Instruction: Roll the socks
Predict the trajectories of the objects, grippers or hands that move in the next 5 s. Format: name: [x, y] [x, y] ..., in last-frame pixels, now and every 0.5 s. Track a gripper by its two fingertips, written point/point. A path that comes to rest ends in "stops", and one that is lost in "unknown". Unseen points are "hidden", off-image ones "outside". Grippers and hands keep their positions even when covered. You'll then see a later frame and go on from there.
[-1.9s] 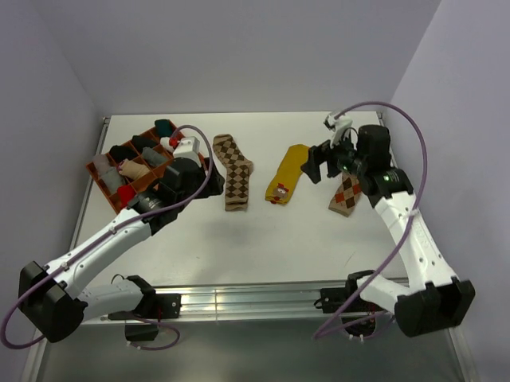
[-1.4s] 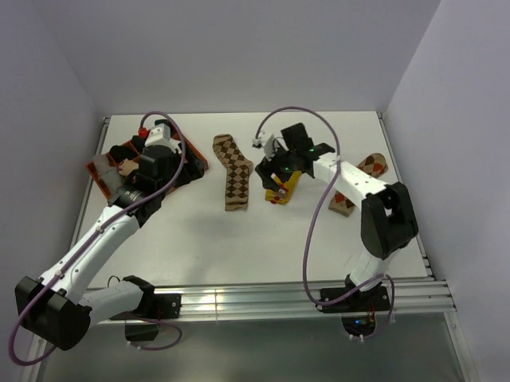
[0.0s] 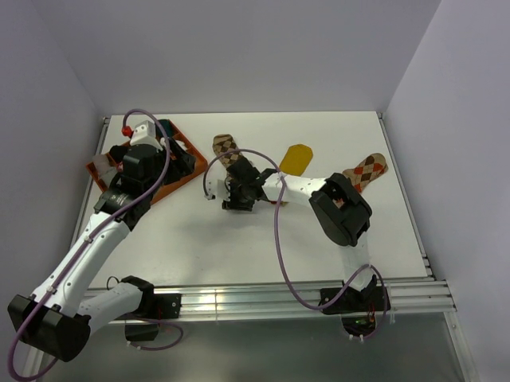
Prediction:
brown argyle socks: [235, 171] [239, 181] [244, 193] [247, 200] [248, 201] [248, 201] [248, 201] [248, 201] [251, 204] [253, 207] [255, 208]
robot's left gripper: [175, 165]/[193, 157] [179, 178]/[196, 171] [194, 196]/[207, 192] [225, 207]/[238, 208] [239, 220]/[251, 223] [240, 223]/[250, 226] [245, 227]/[247, 227] [248, 225]/[248, 225] [246, 235]/[246, 235] [248, 240]/[248, 240] [249, 241]/[249, 241]
robot's right gripper: [239, 208]/[239, 197] [241, 212]/[242, 208] [246, 228]/[246, 227] [253, 232]/[254, 231] [254, 235]/[256, 235] [254, 235]/[256, 235] [253, 234]/[256, 234] [262, 217]/[267, 214] [273, 223]/[277, 212] [261, 244]/[261, 229] [259, 254]/[257, 239]

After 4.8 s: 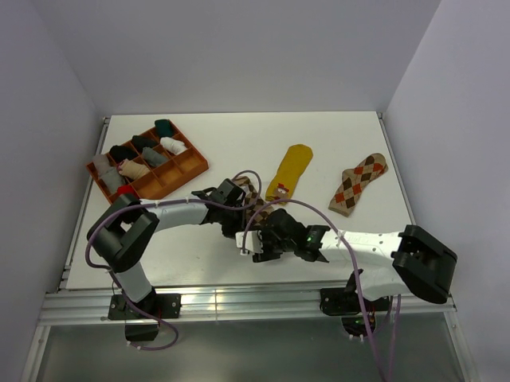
brown argyle socks: [255, 208] [255, 209] [255, 211] [260, 214] [261, 213] [261, 213] [260, 213] [260, 213] [261, 217] stops
robot's left gripper: [249, 240]/[249, 240] [249, 240]/[249, 240] [249, 238]/[252, 237] [246, 230]/[250, 228] [252, 219]/[260, 219] [261, 224]/[269, 227] [263, 230]/[270, 232] [267, 232]/[267, 232] [264, 236]/[265, 236] [267, 239]/[267, 239] [266, 241]/[266, 240]
robot's right gripper: [259, 250]/[257, 235] [256, 248]/[256, 245] [264, 240]/[263, 238] [270, 242]/[270, 241] [271, 235]/[271, 235] [271, 236]/[272, 236] [271, 236]/[271, 236] [271, 234]/[272, 234] [282, 222]/[286, 214] [280, 244]/[281, 227] [276, 253]/[275, 235]

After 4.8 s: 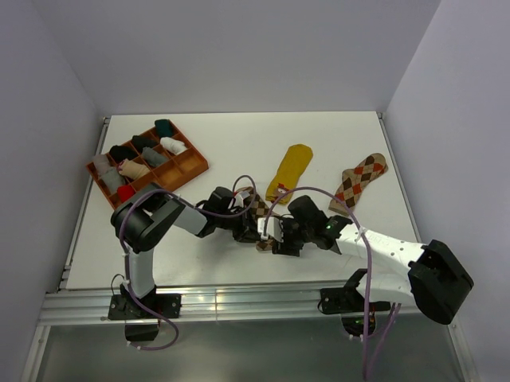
robot's left gripper: [266, 241]/[266, 240] [265, 241]/[266, 241] [257, 237]/[263, 235] [231, 227]/[238, 224] [237, 224]/[246, 226] [256, 231]/[265, 236] [261, 235]/[269, 240] [263, 238]/[265, 239] [262, 243]/[263, 243] [257, 244]/[258, 244] [255, 243]/[256, 243]
robot's right gripper: [278, 250]/[278, 232] [272, 251]/[271, 241] [268, 246]/[267, 242] [270, 248]/[269, 246] [270, 242]/[271, 241] [271, 242]/[272, 241] [271, 242]/[272, 242] [269, 242]/[272, 241] [270, 225]/[273, 222] [280, 225]/[283, 214] [271, 255]/[268, 235]

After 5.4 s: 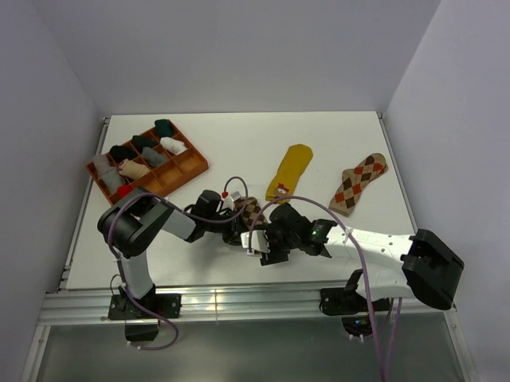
robot's left gripper: [255, 244]/[257, 243] [256, 244]/[257, 243] [241, 234]/[247, 230] [219, 223]/[222, 222] [230, 234]/[240, 236] [243, 228]/[254, 234] [250, 230]/[259, 235] [249, 233]/[258, 238] stops
robot's right gripper: [266, 256]/[263, 236] [264, 252]/[262, 244] [264, 247]/[264, 242] [261, 247]/[261, 243] [260, 244]/[261, 242] stops

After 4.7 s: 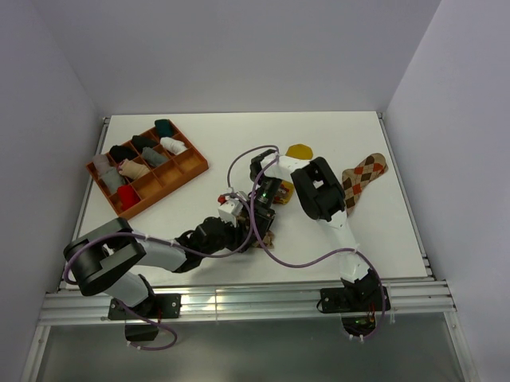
robot's left gripper: [249, 234]/[256, 238] [253, 236]/[257, 237] [251, 241]/[253, 241] [249, 241]/[251, 240] [250, 240]/[252, 239] [248, 240]/[250, 239] [232, 229]/[239, 226] [213, 235]/[219, 233] [227, 243]/[236, 245] [235, 234]/[247, 239] [242, 235]/[253, 241]
robot's right gripper: [259, 241]/[261, 239] [259, 239]/[262, 235] [274, 223]/[278, 213] [268, 242]/[268, 223] [263, 257]/[258, 236] [258, 249]/[255, 238] [255, 245]/[253, 237] [256, 247]/[255, 241] stops

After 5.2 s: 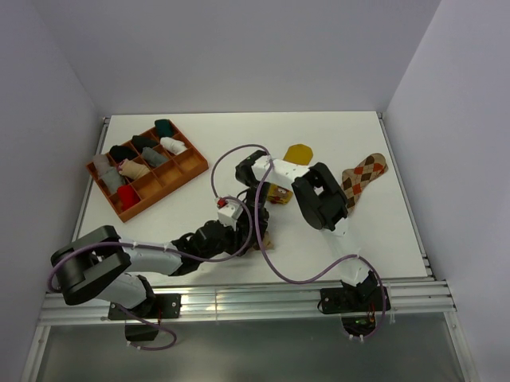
robot's left gripper: [247, 237]/[254, 240] [252, 241]/[252, 241] [249, 240]/[249, 240] [246, 237]/[246, 237] [245, 236]/[245, 236] [245, 236]/[245, 236] [243, 235]/[243, 235] [226, 226]/[233, 224] [229, 230]/[239, 231] [239, 231]/[249, 235] [243, 232]/[250, 234]
robot's right gripper: [258, 243]/[258, 239] [258, 242]/[259, 234] [269, 224]/[272, 211] [269, 238]/[270, 217] [260, 251]/[257, 228] [257, 252]/[253, 233] [251, 241]/[249, 232] [254, 237]/[253, 230] stops

